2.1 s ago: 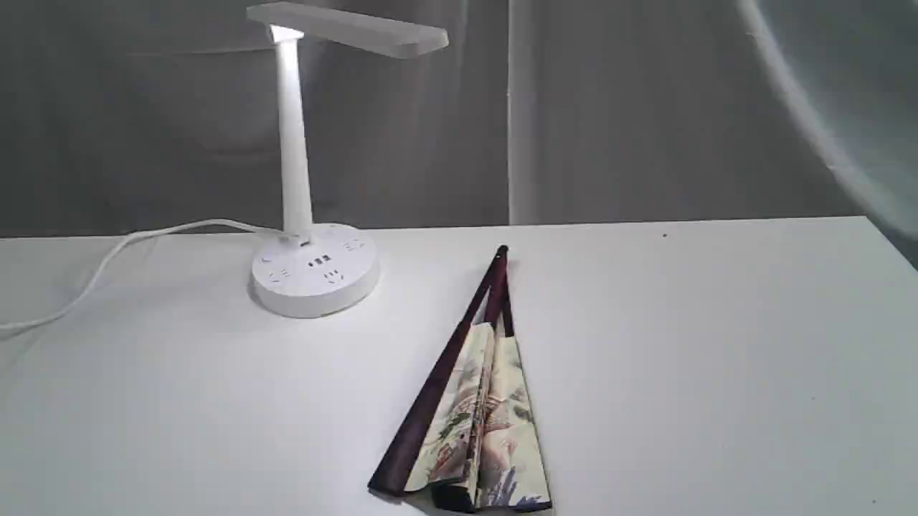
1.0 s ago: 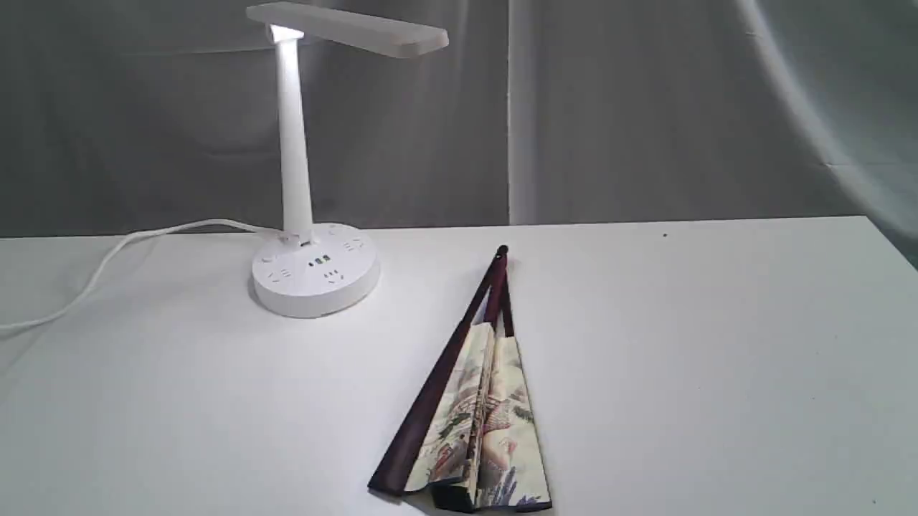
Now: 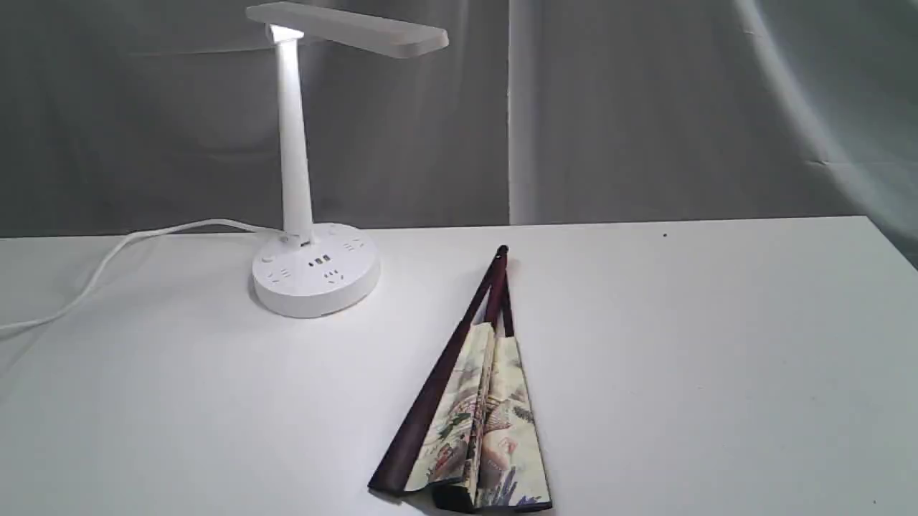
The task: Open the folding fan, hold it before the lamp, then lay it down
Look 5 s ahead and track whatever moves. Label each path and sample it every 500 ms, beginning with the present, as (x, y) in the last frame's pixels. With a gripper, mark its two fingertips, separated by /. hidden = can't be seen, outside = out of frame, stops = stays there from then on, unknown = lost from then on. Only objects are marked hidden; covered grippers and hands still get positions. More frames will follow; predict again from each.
robot's left gripper: outside outside (80, 397)/(89, 396) (245, 388)/(247, 389) (383, 376)/(383, 376) (428, 375)/(461, 387) (467, 415)/(500, 429) (459, 408)/(509, 426) (458, 422)/(506, 439) (441, 419)/(483, 436) (435, 419)/(474, 439)
robot's right gripper: outside outside outside (913, 401)/(913, 401) (915, 409)/(915, 409) stops

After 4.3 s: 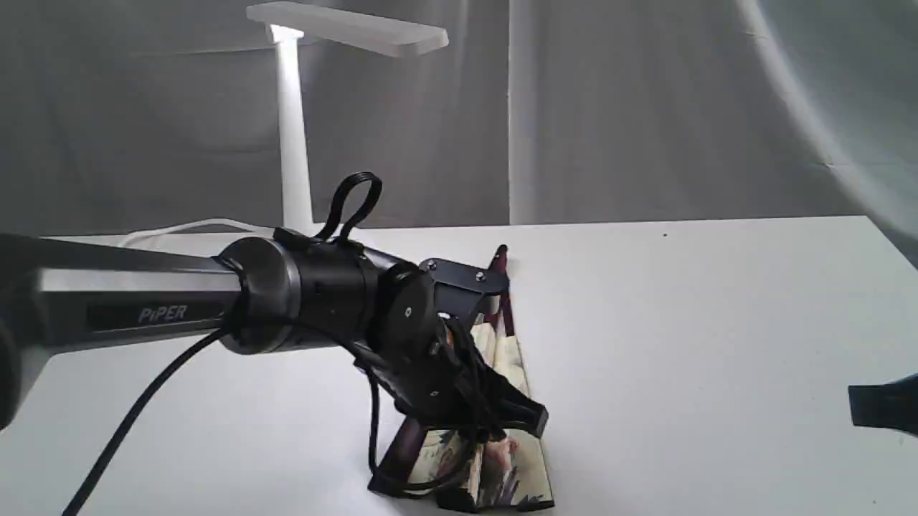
painted folding fan: (472, 410) (480, 412) (487, 415) (518, 419) (546, 421) (546, 420) (546, 420) (546, 420) (546, 425) (541, 428) (536, 433)
robot's left gripper: (459, 420)/(502, 435) (433, 416)/(475, 432) (440, 429)/(462, 467) (465, 418)/(463, 464) (497, 378)/(486, 430) (486, 347)/(500, 409) (468, 424)/(494, 446) (415, 426)/(448, 434) (398, 466)/(431, 475) stops
robot's right gripper: (914, 410)/(914, 410) (914, 410)/(914, 410) (914, 410)/(914, 410) (902, 413)/(902, 413) (799, 397)/(820, 397) (726, 368)/(762, 370) (673, 371)/(704, 374) (627, 371)/(658, 368) (584, 399)/(614, 405) (569, 395)/(596, 404) (563, 410)/(587, 420)

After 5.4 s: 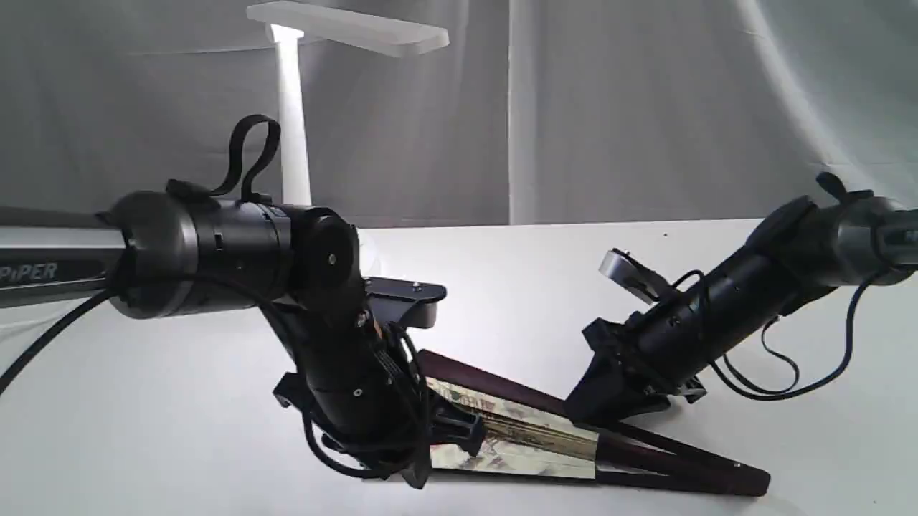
painted folding fan: (534, 433) (545, 404) (553, 367) (562, 329) (583, 295) (621, 274) (637, 267) (634, 260) (633, 259) (633, 256) (631, 247)
robot's left gripper: (398, 471)/(431, 479) (408, 430)/(441, 438) (416, 379)/(450, 385) (397, 387)/(430, 389) (382, 377)/(411, 387) (473, 311)/(473, 311) (485, 279)/(486, 279) (495, 309)/(497, 306) (529, 316)/(532, 286) (553, 278)/(550, 246) (552, 268)/(548, 237)
robot's right gripper: (567, 419)/(582, 425) (563, 380)/(569, 384) (580, 342)/(583, 345) (587, 301)/(590, 304) (589, 281)/(593, 285) (658, 254)/(661, 259) (663, 238)/(666, 243) (661, 230)/(664, 235) (661, 230)/(664, 235) (661, 230)/(664, 235) (660, 222)/(663, 227)

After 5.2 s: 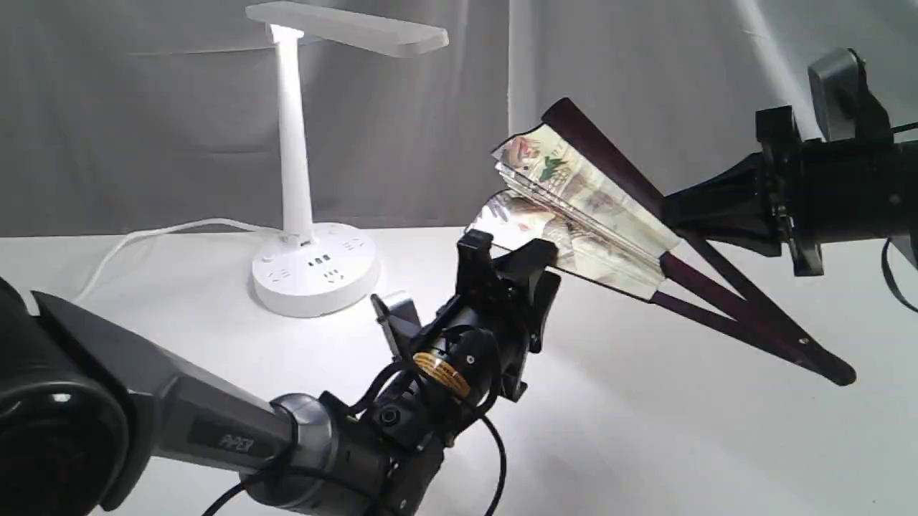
painted folding fan: (630, 242) (625, 251) (629, 257) (655, 280) (654, 294) (654, 294) (651, 290) (622, 281) (593, 273) (571, 267) (572, 269)
robot's left gripper: (556, 278)/(550, 247) (556, 249)/(546, 220) (551, 235)/(550, 233) (589, 250)/(589, 248) (579, 246)/(579, 244) (578, 245)/(577, 244) (575, 250)/(574, 249) (541, 280)/(540, 278) (483, 305)/(483, 303) (404, 298)/(404, 297) (397, 329)/(397, 327)
robot's right gripper: (659, 214)/(661, 219) (650, 225)/(653, 230) (648, 221)/(655, 233) (645, 200)/(665, 235) (631, 205)/(644, 248) (619, 197)/(626, 228) (630, 208)/(631, 213) (638, 210)/(640, 216) (682, 199)/(684, 205) (718, 189)/(719, 196) (779, 189)/(780, 197)

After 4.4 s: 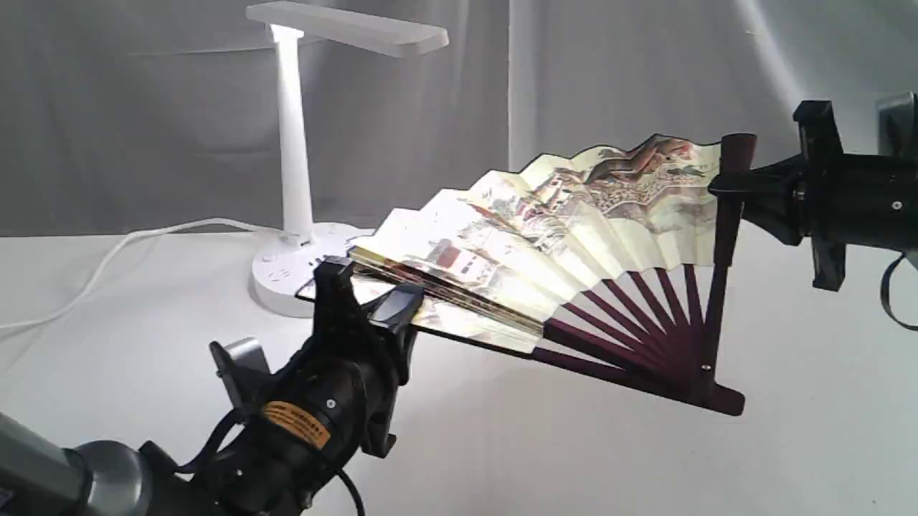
painted folding fan: (571, 267) (572, 269) (573, 270) (574, 272) (571, 265) (542, 251) (514, 237) (485, 222) (429, 217) (373, 212) (359, 217)
robot's left gripper: (417, 298)/(416, 296) (402, 318)/(402, 316) (380, 364)/(379, 362) (376, 371)/(376, 369) (372, 372)/(371, 370) (367, 365)/(366, 363) (337, 326)/(337, 323) (278, 325)/(277, 322) (191, 327)/(190, 324) (100, 335)/(98, 332) (51, 324)/(49, 321)
robot's right gripper: (711, 190)/(713, 197) (767, 190)/(769, 198) (798, 195)/(799, 202) (824, 196)/(824, 204) (837, 192)/(837, 200) (837, 185)/(837, 193) (833, 173)/(833, 182) (790, 144)/(790, 153) (744, 126)/(744, 136) (690, 125)/(691, 135) (670, 127)/(670, 137)

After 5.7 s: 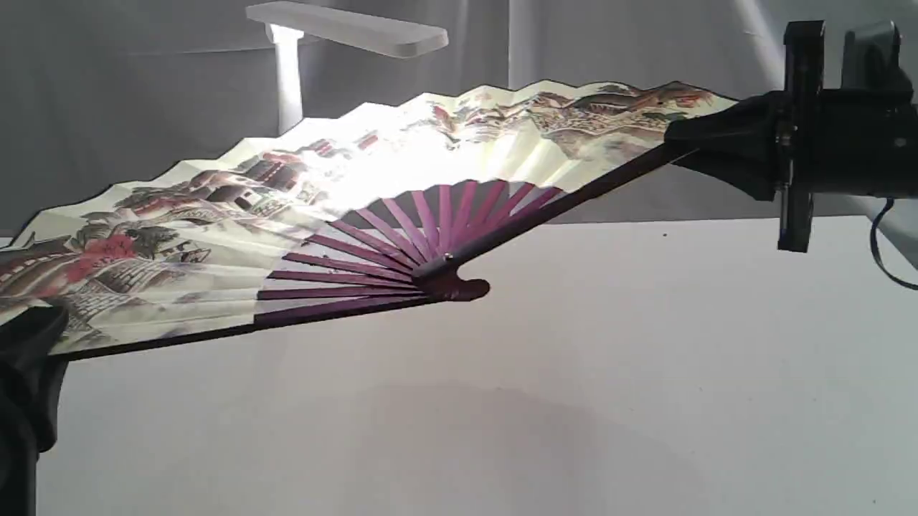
painted folding fan: (351, 218) (336, 192) (333, 201) (336, 205) (351, 225) (375, 256) (419, 279) (466, 305) (485, 342) (503, 348) (509, 364)
robot's left gripper: (49, 326)/(48, 323) (24, 296)/(23, 293) (22, 296)/(21, 293) (20, 299)/(20, 297) (32, 300)/(31, 297) (92, 343)/(92, 340) (164, 367)/(164, 365) (246, 376)/(246, 374) (273, 416)/(273, 413) (286, 414)/(286, 407) (296, 434)/(297, 426)
robot's right gripper: (671, 140)/(672, 151) (662, 134)/(664, 146) (660, 145)/(662, 156) (661, 152)/(663, 163) (664, 152)/(666, 164) (669, 184)/(672, 195) (706, 216)/(710, 227) (744, 250)/(748, 260) (743, 293)/(748, 303) (761, 303)/(778, 329) (760, 320)/(794, 359)

